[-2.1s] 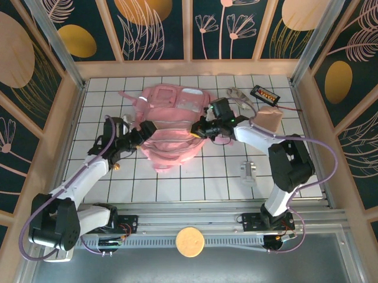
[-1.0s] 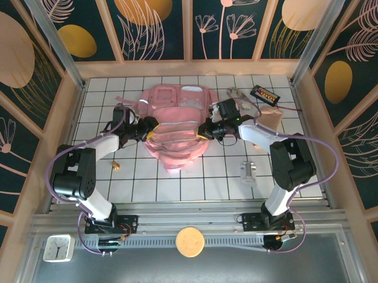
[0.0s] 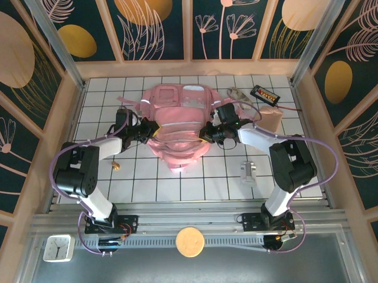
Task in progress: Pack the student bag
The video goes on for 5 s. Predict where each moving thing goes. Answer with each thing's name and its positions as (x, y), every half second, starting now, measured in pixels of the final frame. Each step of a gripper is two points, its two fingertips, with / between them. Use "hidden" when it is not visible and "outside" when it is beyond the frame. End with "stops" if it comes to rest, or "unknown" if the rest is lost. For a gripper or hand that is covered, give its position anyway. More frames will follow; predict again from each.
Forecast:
robot's left gripper: (160, 128)/(160, 128) (159, 130)/(159, 129) (160, 129)/(161, 129) (163, 131)/(163, 130) (163, 132)/(164, 131) (163, 132)/(164, 131) (164, 132)/(164, 132) (163, 132)/(164, 132) (163, 133)/(163, 132) (161, 134)/(161, 134) (155, 137)/(168, 131)
robot's right gripper: (199, 138)/(199, 138) (177, 139)/(178, 139) (156, 144)/(160, 146) (200, 128)/(207, 134) (205, 126)/(212, 131) (199, 120)/(206, 125) (198, 124)/(205, 129) (200, 127)/(208, 132) (194, 126)/(202, 131) (194, 126)/(196, 128) (188, 120)/(188, 121)

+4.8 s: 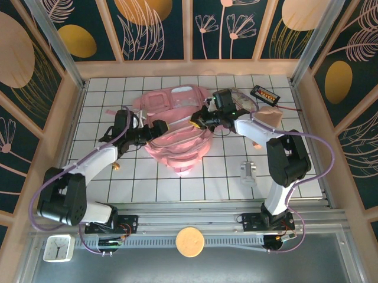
robot's left gripper: (155, 135)/(168, 128) (162, 141)/(173, 138) (162, 140)/(172, 138) (162, 137)/(171, 136) (162, 132)/(166, 132) (160, 131)/(160, 131) (139, 134)/(139, 134) (136, 127)/(137, 127) (128, 111)/(150, 118) (159, 112)/(177, 125) (170, 111)/(171, 112)
robot's right gripper: (190, 122)/(190, 122) (184, 118)/(184, 119) (182, 117)/(183, 117) (180, 116)/(181, 117) (178, 116)/(179, 116) (180, 117)/(180, 117) (183, 121)/(184, 121) (183, 121)/(183, 121) (186, 117)/(186, 117) (181, 116)/(182, 117) (188, 107)/(194, 114)

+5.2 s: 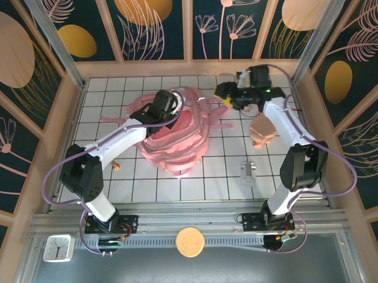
grey patterned pouch: (240, 98) (240, 98) (239, 98) (236, 97) (216, 110) (197, 123) (179, 127) (187, 128) (185, 129) (180, 128) (180, 128)
robot's left gripper: (169, 110)/(170, 111) (171, 111)/(172, 112) (173, 113)/(174, 114) (172, 113)/(174, 113) (174, 111)/(175, 112) (180, 111)/(182, 111) (175, 105)/(176, 105) (181, 109)/(182, 109) (183, 110)/(184, 109) (185, 109)/(186, 109) (179, 110)/(180, 110)
robot's right gripper: (213, 95)/(222, 102) (237, 101)/(250, 103) (234, 98)/(247, 97) (233, 99)/(237, 99) (233, 101)/(237, 103) (193, 121)/(196, 125) (177, 114)/(186, 125) (183, 121)/(192, 128) (182, 127)/(186, 130) (178, 125)/(181, 128) (176, 126)/(187, 133)

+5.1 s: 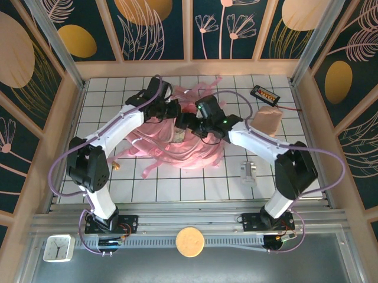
pink backpack: (178, 129) (178, 129) (177, 129) (177, 129) (177, 129) (174, 126) (172, 124) (174, 126) (177, 129) (164, 120) (167, 121)
peach drawstring bag: (265, 126) (265, 126) (265, 126) (239, 123) (207, 120) (188, 118) (184, 119) (185, 120) (188, 121) (178, 116) (180, 119)
robot's left gripper: (177, 111)/(178, 111) (178, 112)/(179, 111) (179, 112)/(180, 111) (179, 112)/(181, 112) (179, 111)/(180, 111) (179, 109)/(181, 108) (177, 109)/(178, 109) (175, 109)/(176, 109) (177, 111)/(178, 111) (168, 105)/(169, 105) (173, 109)/(174, 108)
robot's right gripper: (177, 124)/(189, 130) (264, 117)/(277, 131) (266, 130)/(277, 142) (264, 121)/(264, 122) (224, 102)/(224, 102) (184, 119)/(185, 119) (176, 118)/(182, 121) (176, 119)/(191, 125) (181, 123)/(197, 127) (168, 119)/(186, 114) (172, 124)/(190, 118)

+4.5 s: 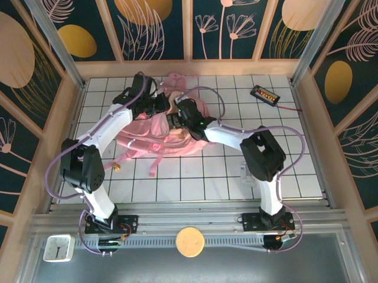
peach drawstring bag: (178, 116) (180, 119) (183, 121) (181, 120) (178, 116) (175, 113) (178, 117) (180, 122) (181, 123) (180, 124) (180, 134)
robot's left gripper: (169, 106)/(170, 105) (173, 108)/(174, 108) (174, 111)/(175, 110) (174, 110)/(175, 109) (172, 105)/(173, 104) (174, 101)/(175, 101) (173, 102)/(174, 102) (173, 113)/(174, 113) stops
robot's right gripper: (168, 120)/(186, 114) (172, 124)/(190, 117) (183, 125)/(198, 124) (182, 124)/(182, 124) (163, 118)/(163, 118) (160, 112)/(160, 112) (163, 112)/(166, 115) (170, 124)/(176, 128) (178, 118)/(185, 123) (177, 93)/(189, 104) (184, 111)/(193, 117)

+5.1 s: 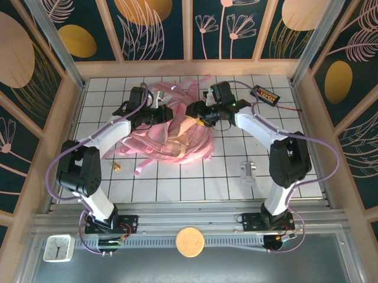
pink backpack: (169, 123) (165, 122) (164, 121) (165, 123) (166, 122) (164, 118) (165, 119) (165, 119) (165, 120) (164, 119) (161, 114)
peach drawstring bag: (180, 136) (174, 143) (170, 143) (174, 142) (176, 133) (177, 123) (180, 122) (180, 123) (178, 124) (177, 121) (177, 116)
robot's left gripper: (173, 115)/(174, 115) (170, 116)/(171, 115) (170, 116)/(171, 116) (169, 115)/(170, 115) (170, 114)/(171, 113) (170, 111)/(171, 111) (171, 114)/(172, 113) (172, 114)/(173, 114) (171, 113)/(172, 113) (175, 110)/(176, 110) (177, 106)/(178, 105)
robot's right gripper: (186, 115)/(194, 121) (172, 141)/(183, 143) (164, 145)/(181, 146) (175, 142)/(177, 142) (183, 133)/(184, 134) (175, 122)/(180, 126) (179, 115)/(194, 125) (185, 118)/(193, 123) (181, 124)/(183, 125) (177, 119)/(178, 119) (171, 110)/(171, 110)

